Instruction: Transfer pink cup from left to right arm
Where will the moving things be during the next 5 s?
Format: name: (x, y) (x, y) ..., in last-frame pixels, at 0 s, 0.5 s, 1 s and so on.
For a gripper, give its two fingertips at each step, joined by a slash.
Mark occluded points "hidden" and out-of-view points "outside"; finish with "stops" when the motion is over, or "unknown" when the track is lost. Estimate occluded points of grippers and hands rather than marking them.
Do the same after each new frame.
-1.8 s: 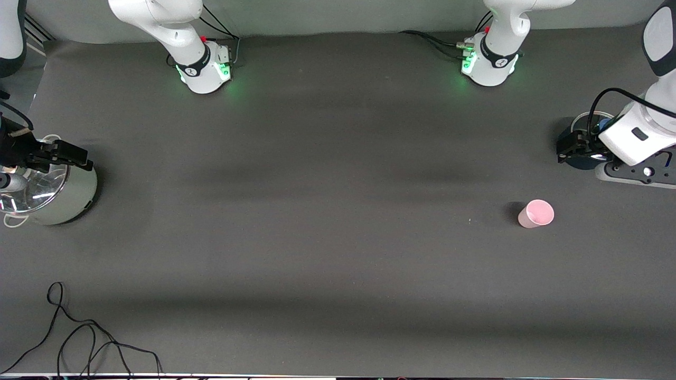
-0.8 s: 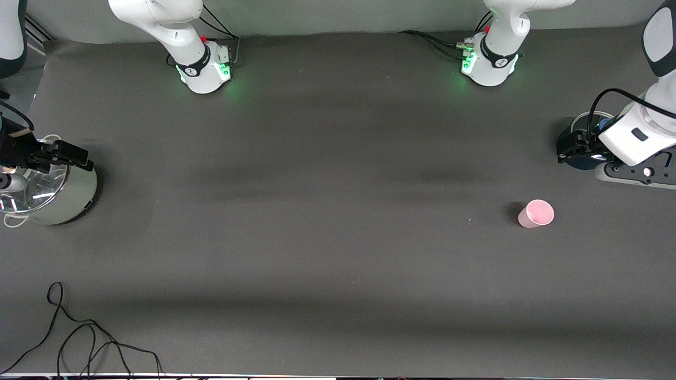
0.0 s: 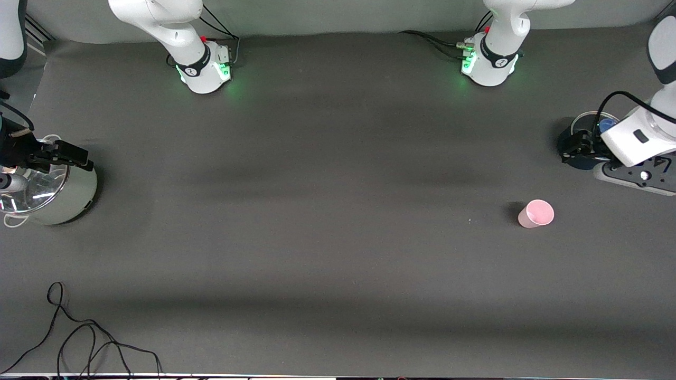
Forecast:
pink cup: (537, 213) (537, 213) (537, 213) (537, 213) (537, 213) (537, 213) (536, 213) (535, 214) (529, 218) (513, 230) (472, 253)
robot's left gripper: (565, 159)/(609, 169) (593, 168)/(632, 190) (605, 180)/(628, 209) (586, 192)/(600, 222) (568, 197)/(577, 226) (553, 201)/(560, 229) (541, 202)/(546, 230) (532, 202)/(536, 230) (525, 208)/(527, 228) (508, 219)/(511, 241) (464, 242)/(470, 264)

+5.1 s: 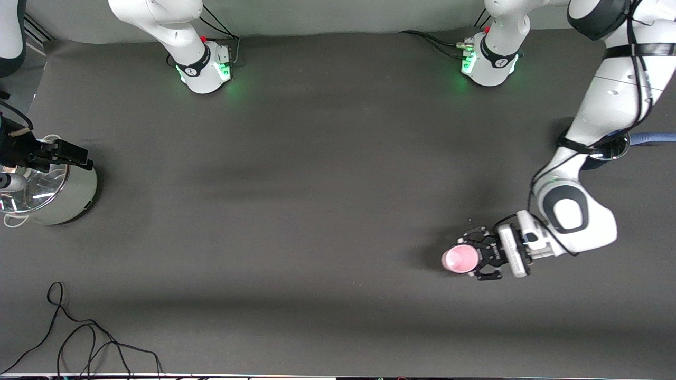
pink cup: (461, 259) (406, 274) (342, 255) (302, 226) (290, 216) (292, 220) stops
robot's left gripper: (452, 248)/(459, 271) (394, 264)/(407, 285) (327, 247)/(346, 265) (292, 222)/(311, 241) (280, 212)/(299, 230) (282, 217)/(301, 234) stops
robot's right gripper: (50, 168)/(90, 166) (51, 169)/(91, 167) (52, 172)/(92, 170) (49, 178)/(90, 176) (88, 191)/(129, 185) (167, 206)/(208, 200) (229, 207)/(269, 207) (241, 211)/(280, 212) (253, 225)/(289, 226) (262, 223)/(296, 224) (276, 225)/(284, 225)

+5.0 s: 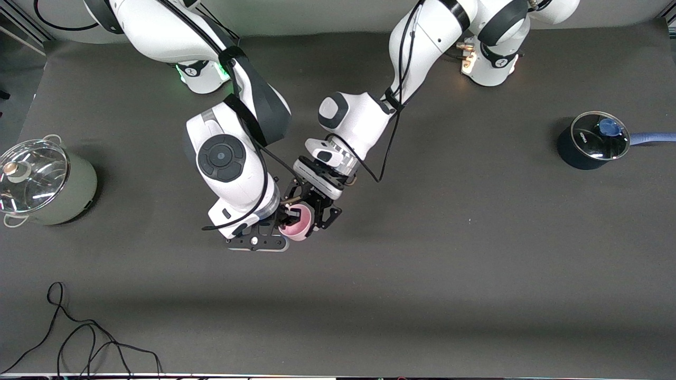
pink cup: (296, 222) (295, 222) (279, 230) (244, 247) (178, 256) (118, 254) (112, 253) stops
robot's left gripper: (285, 220)/(305, 235) (284, 219)/(304, 235) (281, 216)/(308, 238) (301, 239)/(325, 268) (384, 240)/(405, 278) (475, 192)/(495, 229) (523, 161)/(554, 187) (522, 152)/(563, 157) (513, 145)/(552, 147) (513, 128)/(552, 131) (515, 130)/(554, 137)
robot's right gripper: (276, 225)/(284, 225) (280, 225)/(281, 225) (274, 228)/(275, 228) (231, 247)/(232, 247) (162, 259)/(163, 259) (102, 259)/(103, 259) (101, 255)/(102, 254) (102, 256)/(103, 255) (90, 262)/(105, 257) (31, 241)/(64, 230) (42, 193)/(79, 186)

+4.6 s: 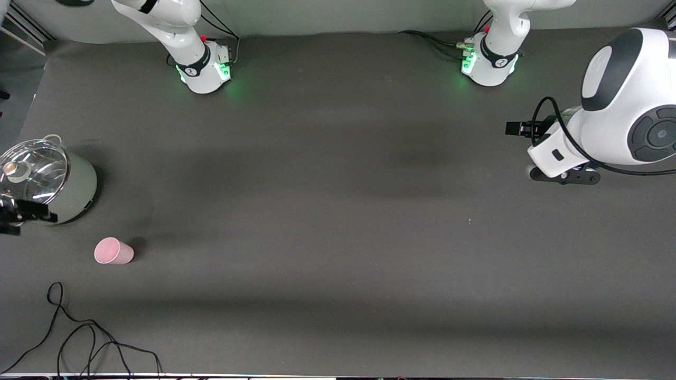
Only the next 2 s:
robot's left gripper: (513, 128)/(553, 131) (523, 135)/(562, 144) (549, 145)/(593, 156) stops
robot's right gripper: (20, 228)/(55, 217) (51, 186)/(89, 180) (55, 172)/(93, 167) (43, 168)/(84, 167) (42, 164)/(83, 163)

